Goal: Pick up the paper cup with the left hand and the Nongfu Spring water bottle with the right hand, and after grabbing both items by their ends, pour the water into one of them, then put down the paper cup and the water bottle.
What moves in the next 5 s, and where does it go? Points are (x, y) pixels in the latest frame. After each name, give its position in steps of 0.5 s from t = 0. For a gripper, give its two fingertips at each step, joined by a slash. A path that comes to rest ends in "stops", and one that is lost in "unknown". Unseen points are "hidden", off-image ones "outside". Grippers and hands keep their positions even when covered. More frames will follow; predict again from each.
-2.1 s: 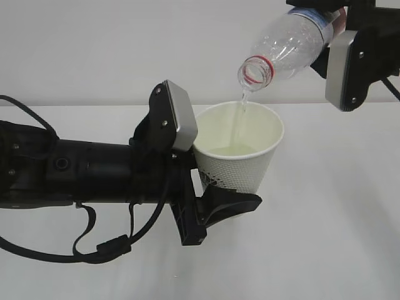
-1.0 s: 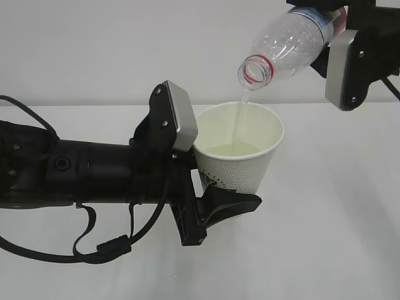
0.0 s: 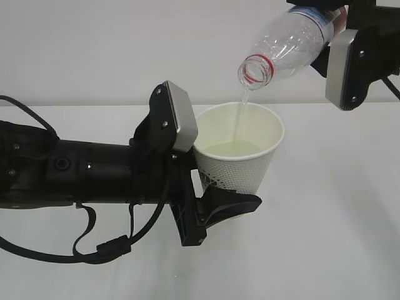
clear water bottle with red label: (304, 35) (304, 35) (304, 36) (304, 36) (304, 36) (304, 36) (304, 36) (304, 37) (304, 36) (305, 33) (304, 25)
robot's right gripper: (292, 44)/(295, 4) (292, 44)/(295, 4) (292, 44)/(294, 4) (292, 44)/(294, 4) (293, 44)/(294, 4) (293, 44)/(294, 4) (293, 44)/(294, 4) (293, 44)/(294, 4) (293, 44)/(294, 4) (293, 42)/(295, 2) (292, 39)/outside

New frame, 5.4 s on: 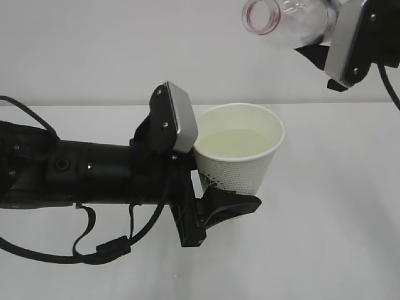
white paper cup: (237, 157) (237, 157) (237, 157) (237, 157) (237, 157) (237, 157) (237, 157) (237, 157) (237, 157) (232, 149) (224, 137)
clear water bottle with red label: (306, 17) (309, 10) (310, 3) (316, 0) (330, 1) (346, 10) (366, 44) (383, 82) (396, 104) (397, 108) (392, 110)
robot's left gripper: (236, 161)/(251, 195) (236, 161)/(251, 195) (236, 161)/(251, 195) (236, 161)/(251, 195) (236, 161)/(251, 195) (236, 161)/(251, 195) (236, 161)/(251, 195) (236, 161)/(251, 195) (236, 161)/(251, 195) (237, 161)/(252, 195) (235, 154)/(252, 186)
robot's right gripper: (289, 39)/outside (286, 37)/outside (283, 34)/outside (290, 22)/outside (305, 25)/outside (319, 43)/(348, 24) (335, 70)/(366, 57) (354, 102)/(386, 93) (372, 120)/outside (362, 134)/(394, 129) (358, 131)/(389, 126)

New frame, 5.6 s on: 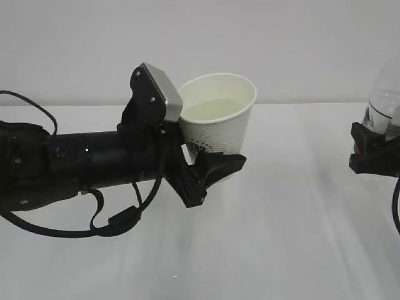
white paper cup: (216, 124) (176, 103) (138, 85) (105, 79) (82, 85) (72, 95) (70, 107) (70, 114) (71, 121) (73, 128) (74, 131)
robot's left gripper: (214, 130)/(234, 155) (175, 109)/(197, 126) (138, 95)/(161, 107) (104, 90)/(129, 98) (76, 98)/(103, 101) (69, 108)/(96, 110) (68, 124)/(94, 125) (68, 132)/(94, 134) (67, 132)/(93, 133) (65, 131)/(96, 133) (64, 131)/(97, 133)

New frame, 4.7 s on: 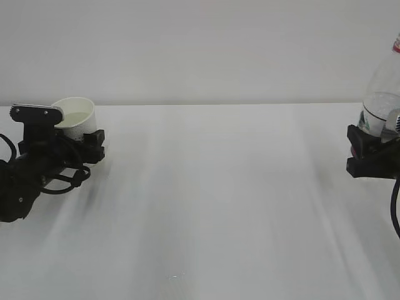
clear water bottle with red label: (381, 111) (380, 111) (379, 111) (379, 111) (379, 108) (379, 77) (361, 78) (346, 89) (338, 98) (330, 105) (330, 106)
robot's left gripper: (65, 131)/(96, 133) (64, 132)/(98, 134) (55, 152)/(89, 154) (38, 165)/(74, 168) (38, 167)/(72, 170) (43, 167)/(75, 171) (44, 167)/(77, 171) (47, 167)/(79, 172) stops
robot's right gripper: (354, 133)/(385, 126) (354, 133)/(385, 126) (352, 133)/(383, 126) (352, 133)/(382, 126) (353, 132)/(384, 125) (352, 95)/(383, 89) (332, 95)/(360, 93) (320, 108)/(345, 106) (315, 119)/(339, 116) (305, 117)/(335, 113) (308, 123)/(339, 119)

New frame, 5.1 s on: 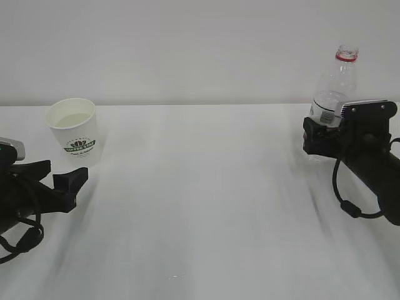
robot's left gripper: (48, 167)/(80, 172) (48, 167)/(80, 172) (29, 133)/(63, 137) (3, 109)/(41, 113) outside/(14, 93) outside outside outside outside stops
robot's right gripper: (309, 127)/(339, 123) (314, 135)/(345, 131) (327, 122)/(361, 116) (346, 100)/(384, 93) (366, 100)/outside (380, 97)/outside outside outside outside outside outside

